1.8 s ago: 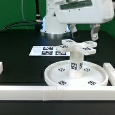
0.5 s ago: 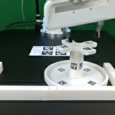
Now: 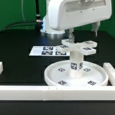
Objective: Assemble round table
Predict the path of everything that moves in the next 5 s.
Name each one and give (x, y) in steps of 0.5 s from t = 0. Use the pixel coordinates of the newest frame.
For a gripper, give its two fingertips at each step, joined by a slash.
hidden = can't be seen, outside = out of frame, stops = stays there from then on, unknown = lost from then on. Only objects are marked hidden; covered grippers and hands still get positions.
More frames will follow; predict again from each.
gripper: (75, 43)/(91, 38) (76, 43)/(86, 38) (76, 46)/(79, 40) (75, 49)/(78, 42) (75, 49)/(78, 43) (75, 48)/(77, 44) (73, 48)/(78, 44) (71, 48)/(83, 44) (70, 47)/(85, 45) (71, 46)/(85, 46) (72, 46)/(84, 47)

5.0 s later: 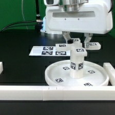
gripper: (72, 46)/(84, 47) (75, 45)/(81, 48) (78, 44)/(79, 48) (77, 40)/(80, 44) (75, 40)/(85, 43) (75, 40)/(95, 41) (72, 42)/(95, 40) (76, 44)/(97, 40) (76, 46)/(91, 40) (79, 46)/(85, 40) (79, 47)/(80, 41)

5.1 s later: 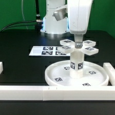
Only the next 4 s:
white cross-shaped table base: (78, 47) (78, 47) (77, 47) (76, 47) (74, 47) (74, 47) (78, 47) stops
white cylindrical table leg: (77, 63) (77, 63) (77, 63) (76, 63) (73, 63) (74, 63) (77, 63) stops
white round tabletop: (77, 76) (77, 76) (77, 76) (76, 76) (73, 76) (74, 76) (77, 75) stops
gripper: (79, 46)/(80, 41) (79, 47)/(79, 41) (76, 49)/(77, 42) (75, 52)/(76, 45) (74, 52)/(75, 47) (71, 52)/(74, 47) (73, 51)/(83, 47) (71, 50)/(85, 48) (68, 50)/(88, 48)

